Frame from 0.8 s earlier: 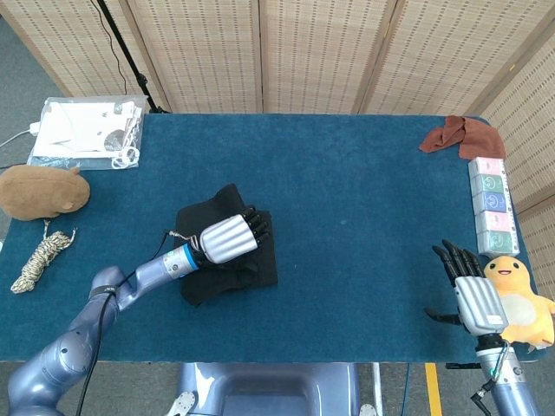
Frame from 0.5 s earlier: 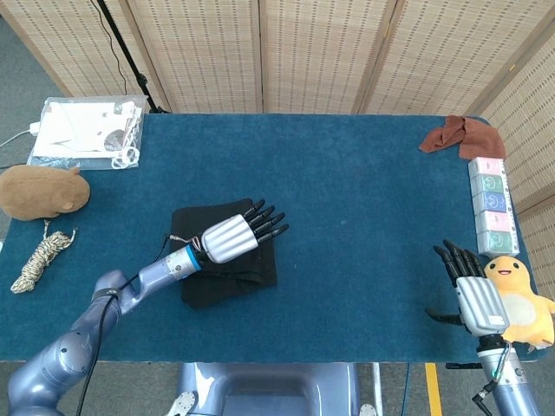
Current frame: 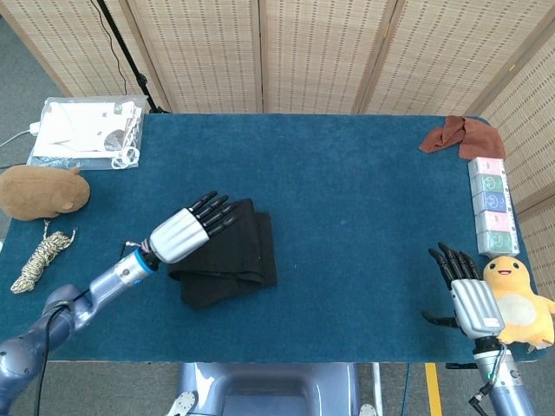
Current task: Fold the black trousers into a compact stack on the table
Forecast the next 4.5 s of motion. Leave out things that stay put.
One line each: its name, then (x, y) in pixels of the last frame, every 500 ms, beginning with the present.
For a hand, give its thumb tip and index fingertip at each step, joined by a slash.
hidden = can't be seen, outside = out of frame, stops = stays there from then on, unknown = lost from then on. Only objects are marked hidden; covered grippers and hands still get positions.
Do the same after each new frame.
black trousers: (223, 252) (223, 252) (223, 252) (223, 252) (225, 249) (220, 250) (162, 267) (114, 276) (109, 284) (106, 292)
left robot hand: (214, 247)/(238, 218) (189, 255)/(213, 228) (181, 259)/(202, 235) (189, 264)/(205, 246) (195, 261)/(206, 249) (192, 261)/(202, 254) (133, 276)/(143, 268) (82, 281)/(92, 271) (59, 299)/(75, 257) (54, 289)/(41, 223)
right robot hand: (422, 312)/(428, 250) (420, 313)/(425, 251) (418, 314)/(423, 252) (418, 315)/(422, 253) (418, 315)/(423, 252) (418, 315)/(423, 253) (412, 320)/(414, 258) (404, 326)/(403, 263) (404, 326)/(403, 263) (415, 317)/(416, 255)

